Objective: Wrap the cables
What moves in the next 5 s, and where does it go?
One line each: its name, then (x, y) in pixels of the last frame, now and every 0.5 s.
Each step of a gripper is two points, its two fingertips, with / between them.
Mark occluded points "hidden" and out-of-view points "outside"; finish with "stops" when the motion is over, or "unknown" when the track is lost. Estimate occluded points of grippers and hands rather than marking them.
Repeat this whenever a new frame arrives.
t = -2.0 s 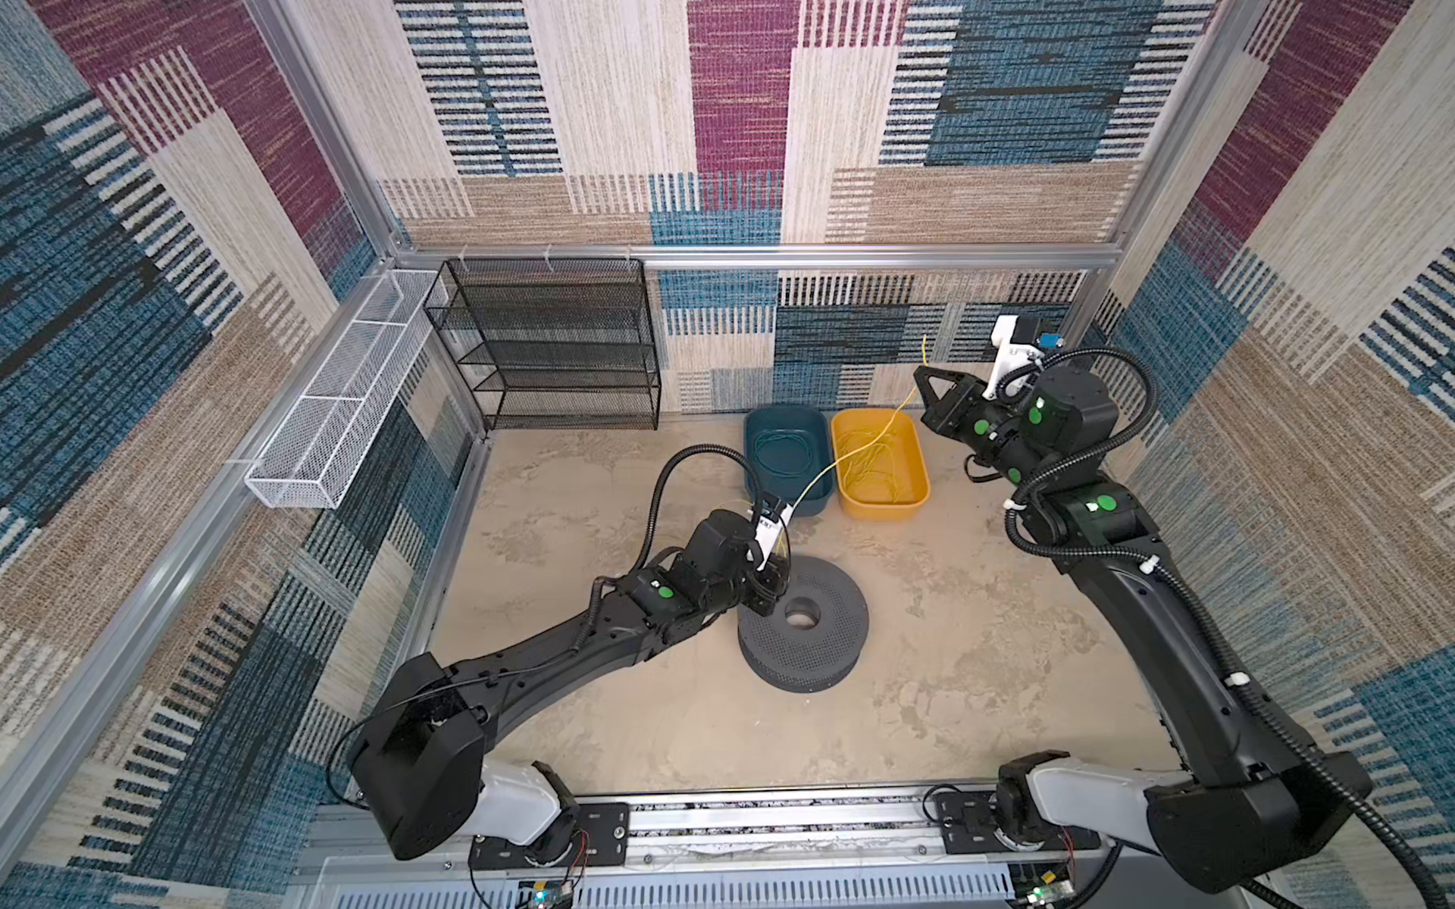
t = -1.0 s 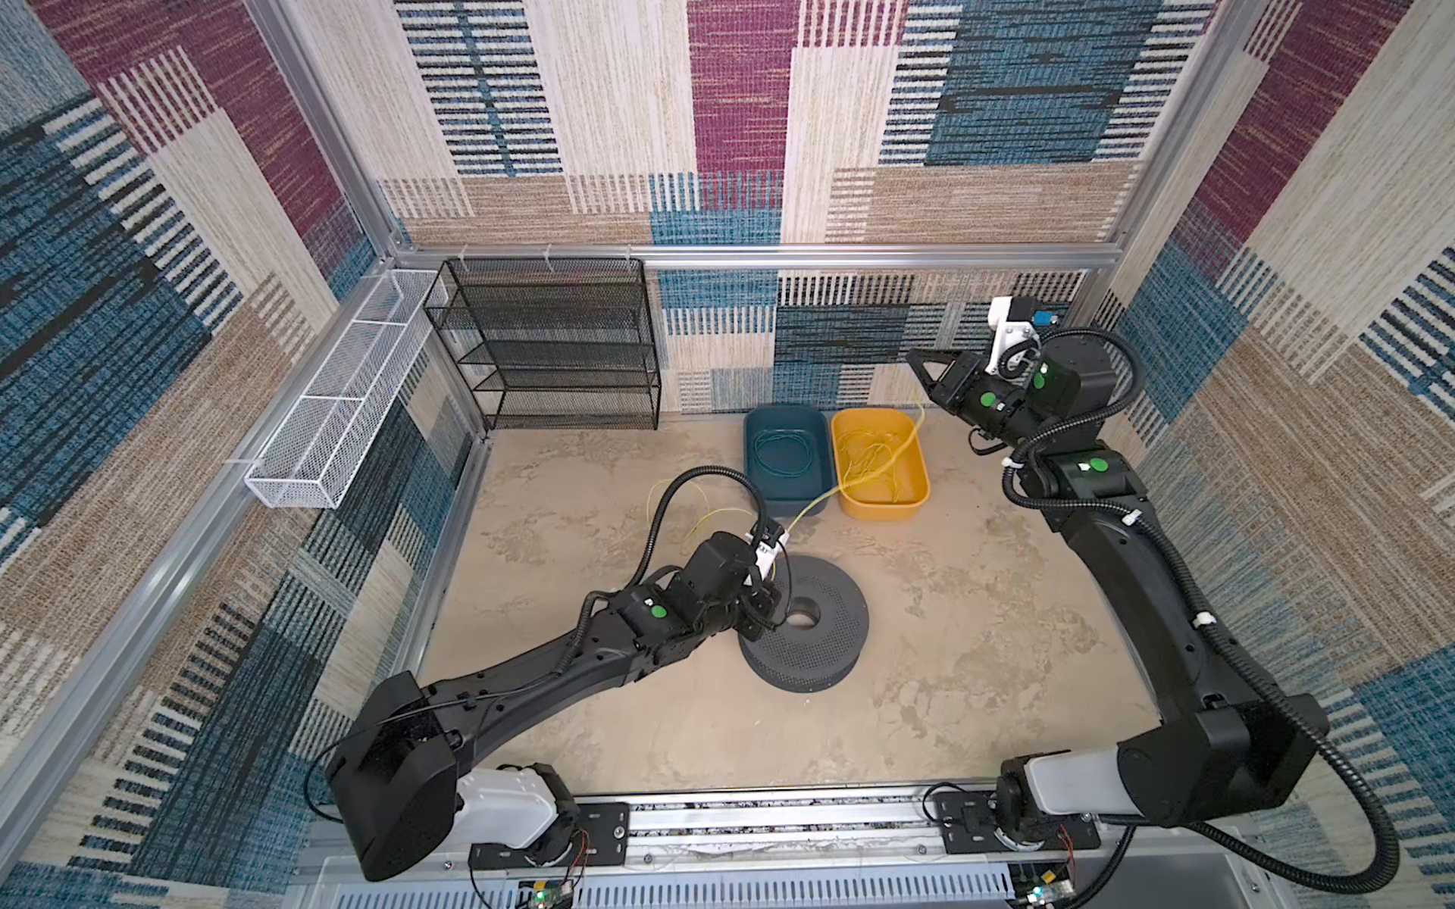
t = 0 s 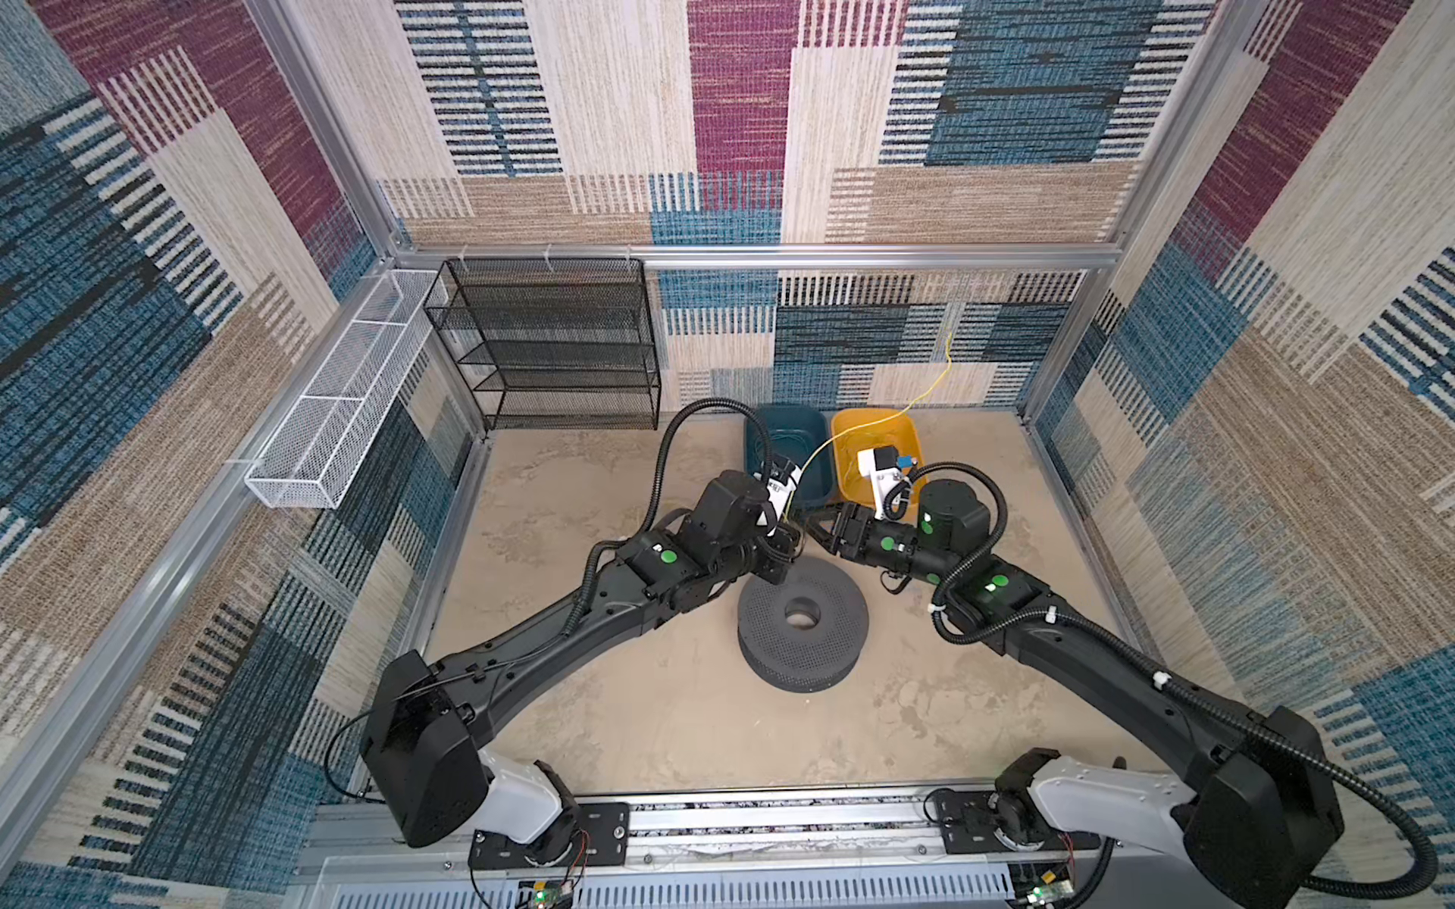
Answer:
yellow cable: (864, 425) (877, 444) (889, 439) (864, 445) (859, 445) (856, 430) (852, 415) (872, 453) (928, 524) (946, 515) (909, 494)
robot's left gripper: (792, 533)/(794, 534) (802, 544)/(804, 545) (786, 538)/(809, 552) (673, 493)/(722, 502) (721, 505)/(745, 510) (714, 513)/(716, 513) (682, 525)/(684, 525) (698, 543)/(700, 543) (759, 526)/(760, 526) (793, 508)/(795, 508) (811, 512)/(812, 512)
robot's right gripper: (796, 512)/(810, 518) (785, 502)/(794, 506) (793, 493)/(795, 493) (801, 490)/(802, 490) (802, 490)/(803, 490) (839, 426)/(840, 427) (925, 341)/(925, 342) (930, 350)/(932, 354) (961, 435)/(980, 463) (914, 455)/(930, 471) (819, 481)/(832, 498)

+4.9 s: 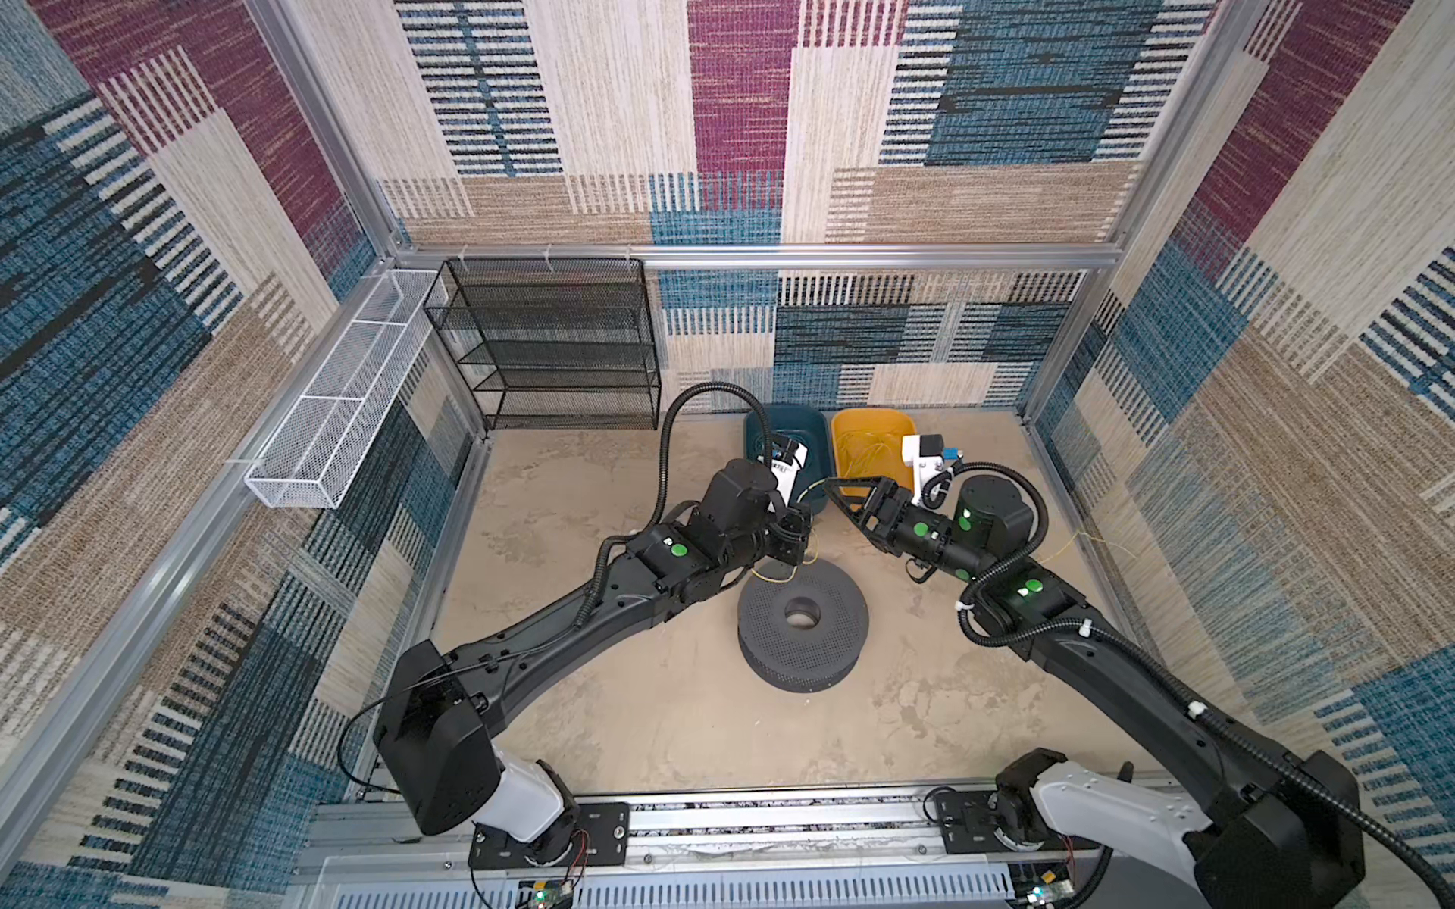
yellow cable: (909, 495) (906, 491) (903, 486) (900, 482) (902, 480) (915, 454) (931, 380) (934, 341) (925, 341) (884, 430) (877, 431)
robot's left gripper: (808, 511)/(810, 512) (814, 518)/(816, 518) (806, 519)/(820, 526) (679, 517)/(728, 526) (710, 515)/(745, 517) (740, 511)/(742, 511) (708, 537)/(709, 537) (701, 571)/(702, 572) (711, 597)/(713, 598) (711, 565)/(712, 565) (729, 542)/(731, 542)
robot's right gripper: (825, 484)/(839, 501) (811, 477)/(816, 484) (806, 477)/(807, 478) (820, 473)/(820, 473) (823, 476)/(823, 476) (825, 477)/(825, 478) (908, 356)/(909, 357) (947, 302)/(948, 303) (908, 333)/(911, 341) (887, 410)/(903, 437) (805, 478)/(822, 496)

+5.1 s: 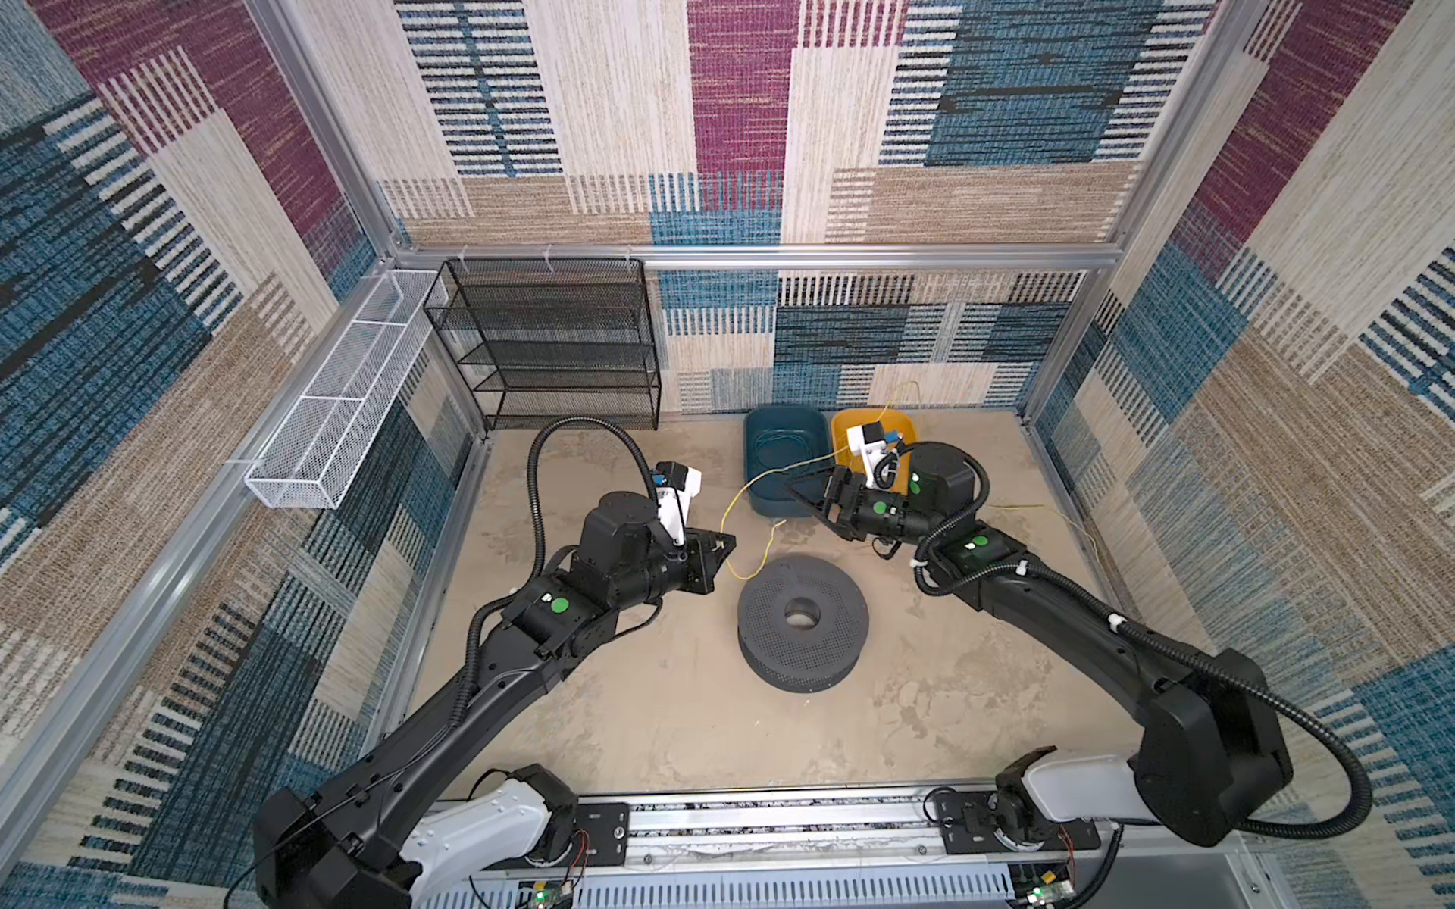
yellow cable: (875, 432) (887, 418) (906, 411) (928, 415) (925, 417) (908, 415) (868, 423) (828, 430) (797, 436) (805, 434) (807, 423)
robot's left gripper: (734, 542)/(735, 542) (741, 552)/(743, 552) (704, 575)/(738, 589) (731, 547)/(760, 561) (749, 536)/(750, 537) (745, 543)/(746, 544) (745, 573)/(746, 574) (757, 598)/(758, 598) (768, 570)/(769, 570) (774, 580)/(775, 581) (733, 588)/(766, 608)
robot's right gripper: (784, 483)/(800, 500) (733, 494)/(733, 495) (748, 469)/(749, 470) (760, 467)/(760, 468) (762, 465)/(762, 466) (765, 446)/(766, 447) (755, 434)/(756, 435) (750, 432)/(767, 442) (764, 515)/(781, 522) (756, 539)/(759, 540) (769, 519)/(770, 519)

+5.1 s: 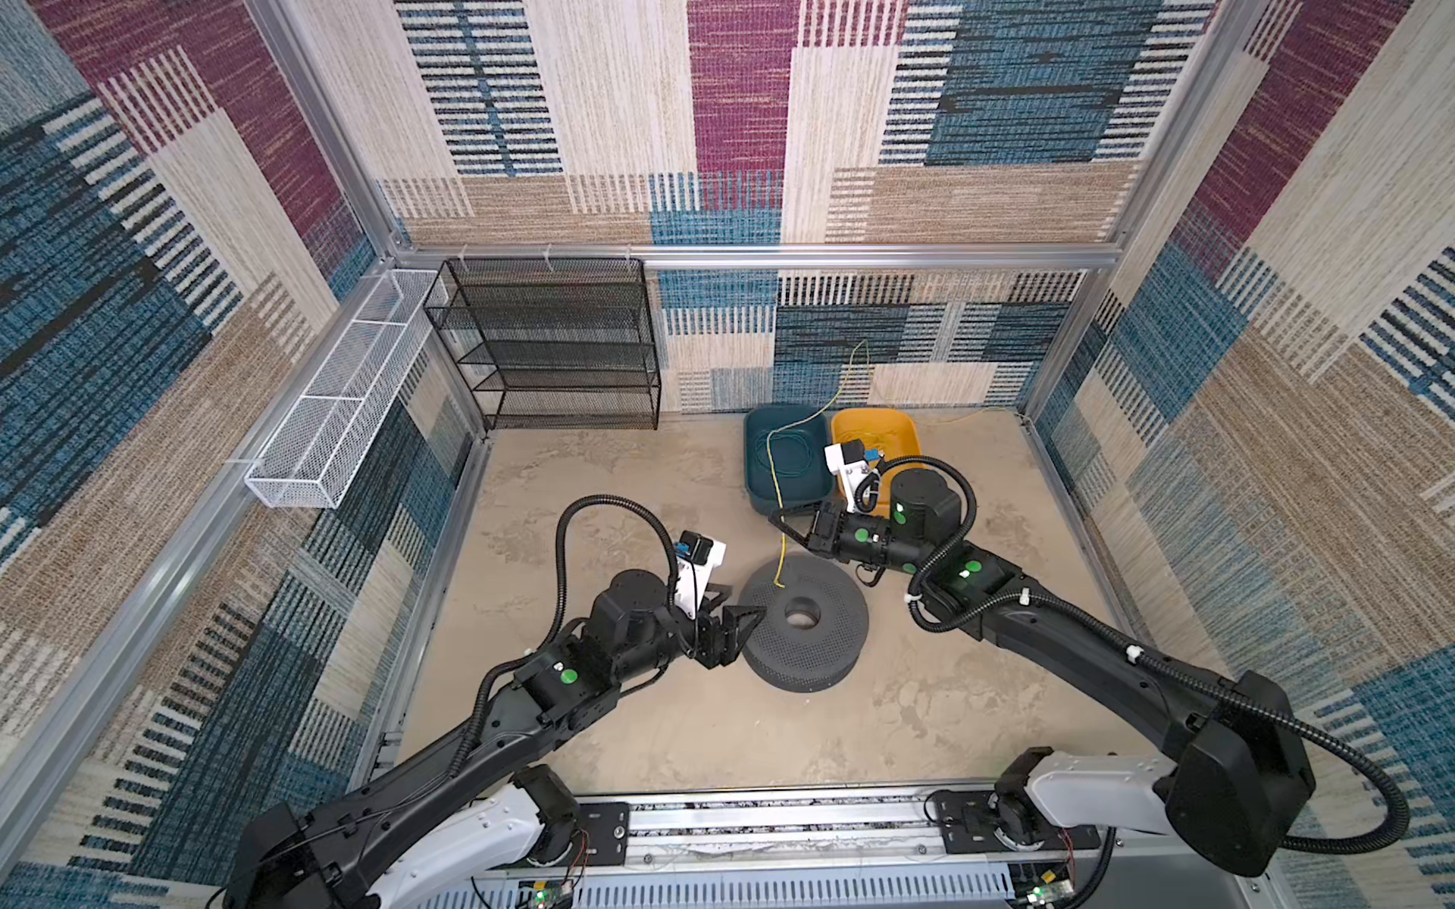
yellow cable: (807, 420) (811, 420) (814, 417) (813, 416) (811, 416) (825, 418) (854, 420) (907, 421) (906, 425) (912, 425) (918, 425)
dark grey spool: (803, 620) (803, 620) (803, 620) (803, 620) (803, 620) (803, 620) (803, 620) (803, 620) (803, 618) (804, 602) (756, 546)
robot's left gripper: (732, 591)/(765, 612) (766, 571)/(788, 587) (784, 569)/(786, 571) (783, 585)/(784, 586) (796, 595)/(797, 596) (781, 646)/(798, 664) (711, 624)/(752, 635) (723, 631)/(754, 629) (755, 616)/(764, 614) (764, 596)/(765, 596) (745, 535)/(747, 535)
robot's right gripper: (771, 516)/(771, 517) (776, 510)/(777, 510) (781, 506)/(781, 507) (784, 494)/(784, 495) (777, 489)/(778, 490) (801, 445)/(802, 446) (843, 456)/(844, 457) (891, 458)/(892, 459) (891, 469)/(892, 470) stops

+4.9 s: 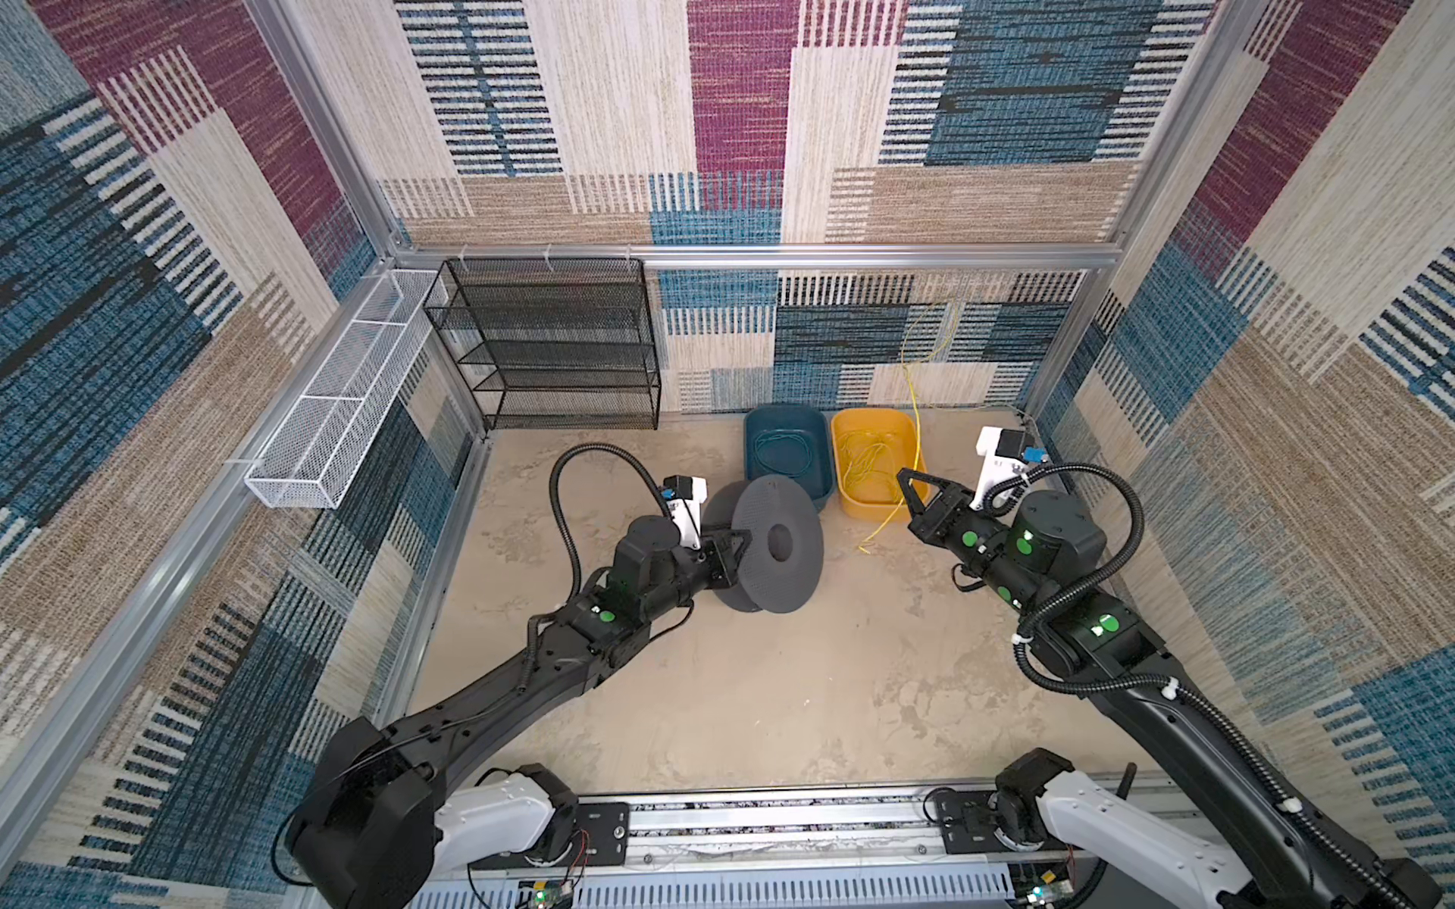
yellow cable: (918, 425) (916, 425) (916, 425) (918, 425) (897, 424) (868, 422) (812, 409) (791, 403) (784, 402) stops
dark grey spool: (762, 543) (732, 559) (741, 570) (741, 570) (741, 571) (741, 573) (741, 579) (741, 574) stops
robot's left gripper: (748, 537)/(751, 536) (750, 551)/(753, 551) (763, 555)/(765, 555) (764, 555)/(768, 555) (762, 553)/(777, 553) (730, 531)/(769, 537) (706, 611)/(742, 623) (713, 612)/(749, 628) (712, 609)/(748, 626) (703, 585)/(746, 605) (703, 552)/(738, 564)
robot's right gripper: (901, 473)/(902, 473) (899, 475)/(900, 475) (900, 478)/(901, 478) (901, 477)/(902, 478) (900, 479)/(901, 479) (860, 487)/(861, 487) (771, 486)/(772, 487) (752, 485)/(752, 485) (748, 483)/(749, 483) (737, 481)/(738, 481) (735, 487)/(736, 488)

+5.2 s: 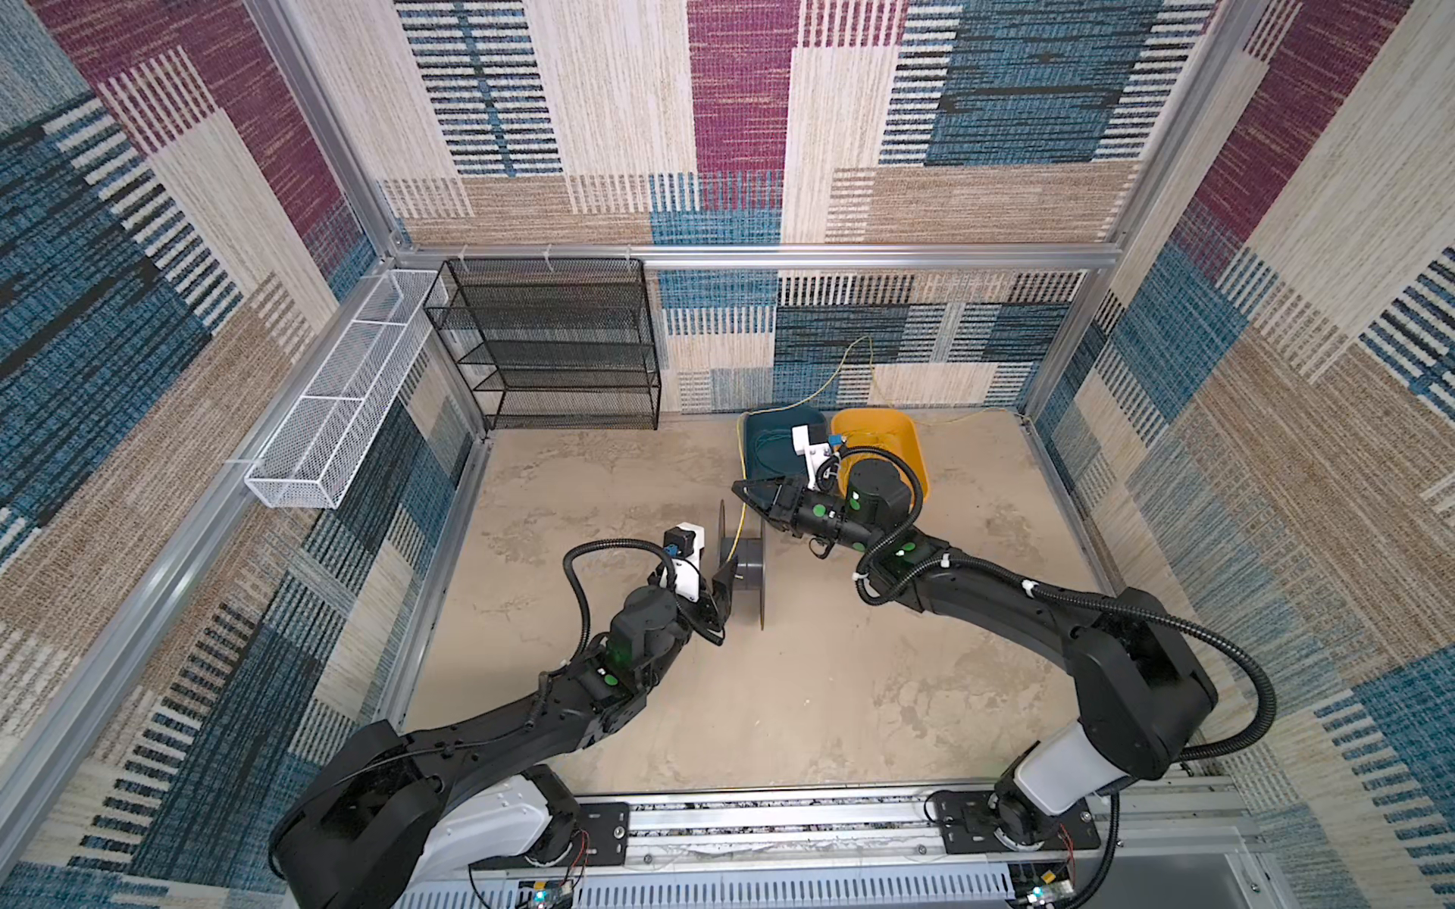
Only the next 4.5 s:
yellow cable: (778, 411) (778, 415) (778, 419) (778, 423) (780, 425) (780, 428) (778, 431) (775, 434) stops
dark grey spool: (741, 568) (740, 577) (739, 585) (739, 591) (739, 591) (739, 590) (739, 588) (739, 591) (737, 600) (727, 598)
robot's left gripper: (704, 550)/(737, 560) (711, 554)/(738, 563) (708, 571)/(726, 577) (704, 572)/(731, 582) (705, 575)/(730, 585) (708, 574)/(733, 584) (709, 571)/(735, 582) (716, 577)/(728, 582) (710, 580)/(713, 581) (703, 568)/(706, 569)
robot's right gripper: (734, 487)/(734, 488) (732, 494)/(733, 495) (734, 499)/(734, 500) (731, 501)/(731, 502) (728, 507)/(728, 508) (727, 509)/(727, 509) (723, 513)/(723, 514) (717, 516)/(717, 516) (714, 515)/(714, 516) (737, 488)/(744, 501)

